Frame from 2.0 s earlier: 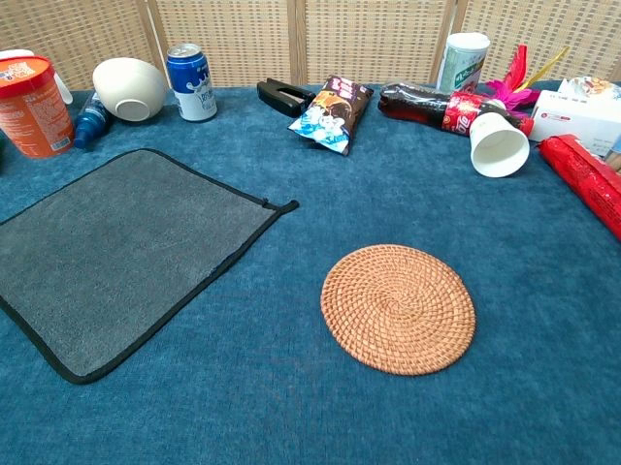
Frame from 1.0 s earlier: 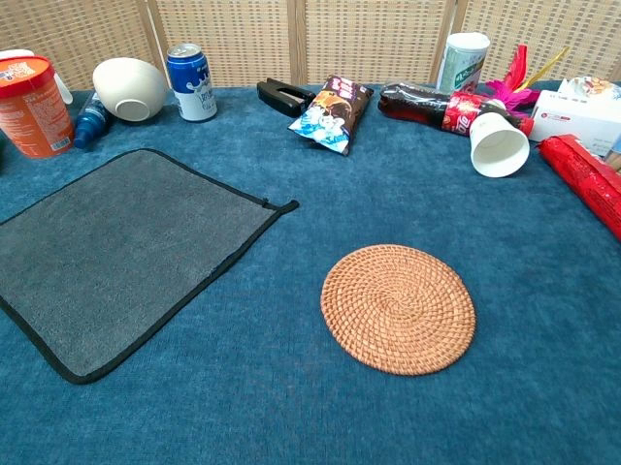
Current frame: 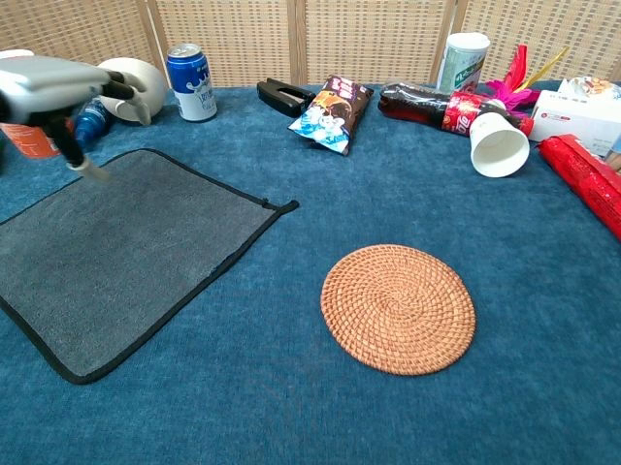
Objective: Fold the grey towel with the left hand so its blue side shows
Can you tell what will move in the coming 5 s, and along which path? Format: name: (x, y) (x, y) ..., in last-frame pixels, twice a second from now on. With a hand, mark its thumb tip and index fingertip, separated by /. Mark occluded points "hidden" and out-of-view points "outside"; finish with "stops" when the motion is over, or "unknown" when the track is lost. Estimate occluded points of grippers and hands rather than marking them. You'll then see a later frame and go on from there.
five-fingered robot hand: (109, 178)/(147, 124) (160, 193)/(192, 146) (190, 204)/(219, 164) (190, 205)/(217, 169) (182, 204)/(208, 171) (180, 204)/(201, 173) (178, 204)/(196, 173) (179, 200)/(194, 171) (187, 186)/(196, 171) (188, 178)/(192, 169) (179, 180)/(182, 169)

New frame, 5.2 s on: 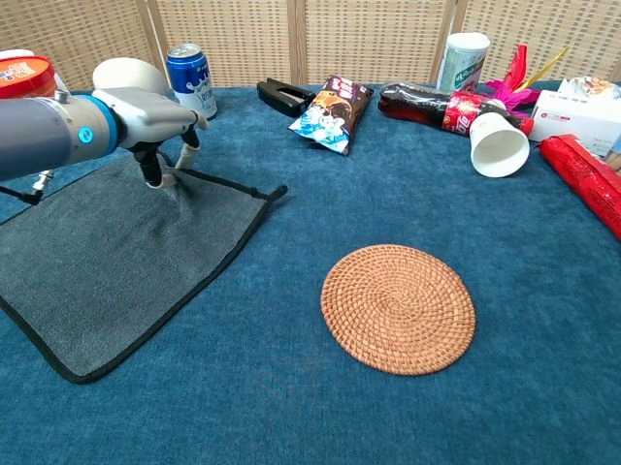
grey and blue towel: (111, 249) (106, 250) (96, 258) (87, 264) (80, 268) (72, 270) (67, 273) (64, 274) stops
five-fingered robot hand: (175, 180)/(178, 170) (134, 195)/(141, 183) (110, 210)/(117, 201) (88, 224)/(96, 216) (61, 244)/(71, 236) (41, 268)/(52, 258) (25, 284)/(37, 273) (12, 292)/(24, 281) (3, 298)/(16, 287) (0, 301)/(22, 287) (3, 291)/(48, 269)

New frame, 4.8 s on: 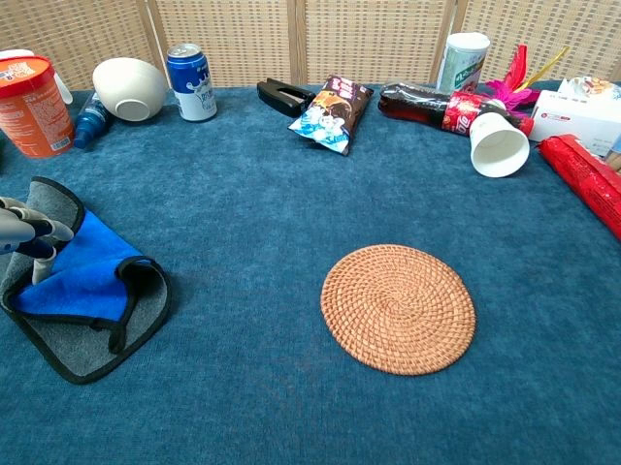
five-fingered robot hand: (0, 302)/(36, 284) (8, 275)/(65, 247) (47, 203)/(91, 178) (49, 184)/(78, 169) (49, 186)/(68, 177) (49, 193)/(58, 187) (43, 195)/(44, 189) (32, 195)/(32, 189) (16, 199)/(16, 193) (0, 205)/(1, 197) (0, 211)/(0, 200)

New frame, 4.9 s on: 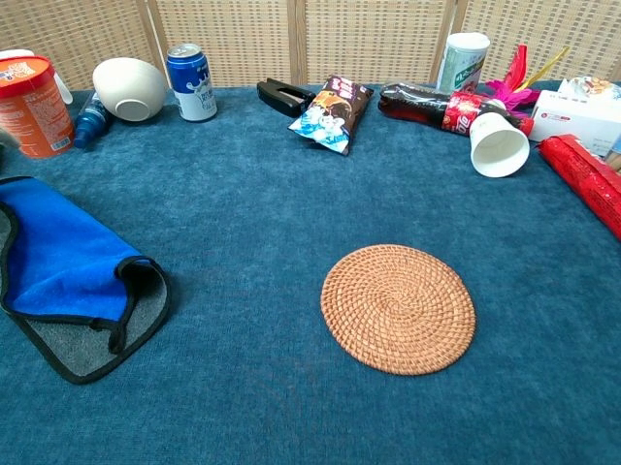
five-fingered robot hand: (0, 209)/(0, 201) (0, 218)/(0, 200) (0, 218)/(30, 177) (0, 227)/(11, 197) (0, 236)/(0, 213) (0, 239)/(0, 216) (0, 230)/(0, 204) (0, 243)/(0, 219) (0, 263)/(0, 241) (0, 246)/(0, 233) (33, 247)/(40, 247)

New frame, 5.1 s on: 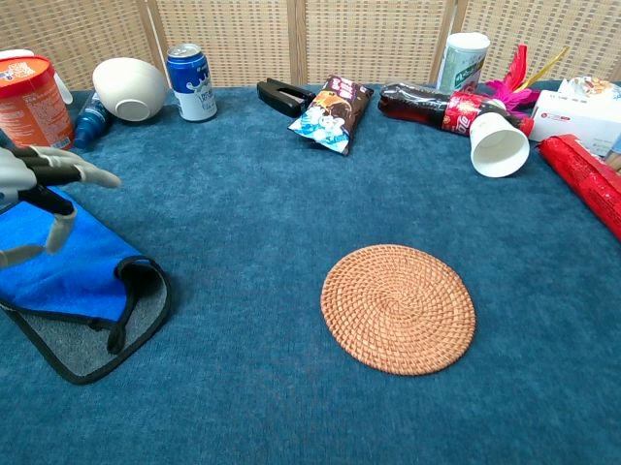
five-fingered robot hand: (42, 249)/(50, 252) (44, 281)/(71, 275) (55, 289)/(84, 282) (84, 277)/(116, 266) (75, 267)/(114, 256) (55, 298)/(94, 289) (81, 300)/(138, 284) (68, 309)/(137, 291) (76, 322)/(144, 305) (81, 323)/(120, 312) (89, 315)/(126, 306)

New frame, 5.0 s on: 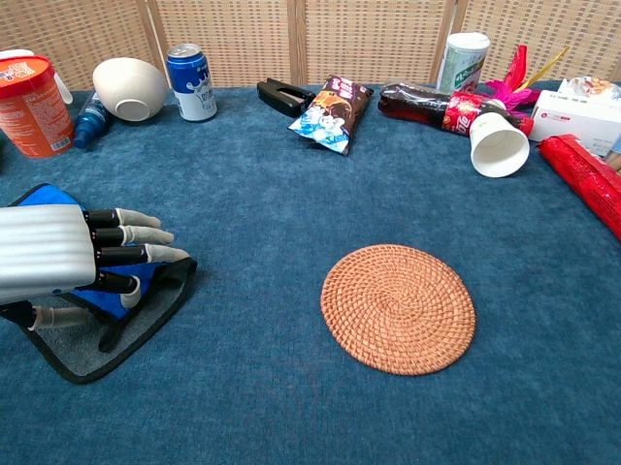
five-fingered robot hand: (89, 315)/(126, 306) (91, 314)/(124, 306) (94, 316)/(99, 310) (94, 313)/(88, 309) (92, 313)/(83, 308) (83, 316)/(74, 311) (82, 326)/(70, 322) (75, 348)/(61, 342) (60, 361)/(46, 357) (56, 368)/(42, 363) (55, 360)/(43, 356)

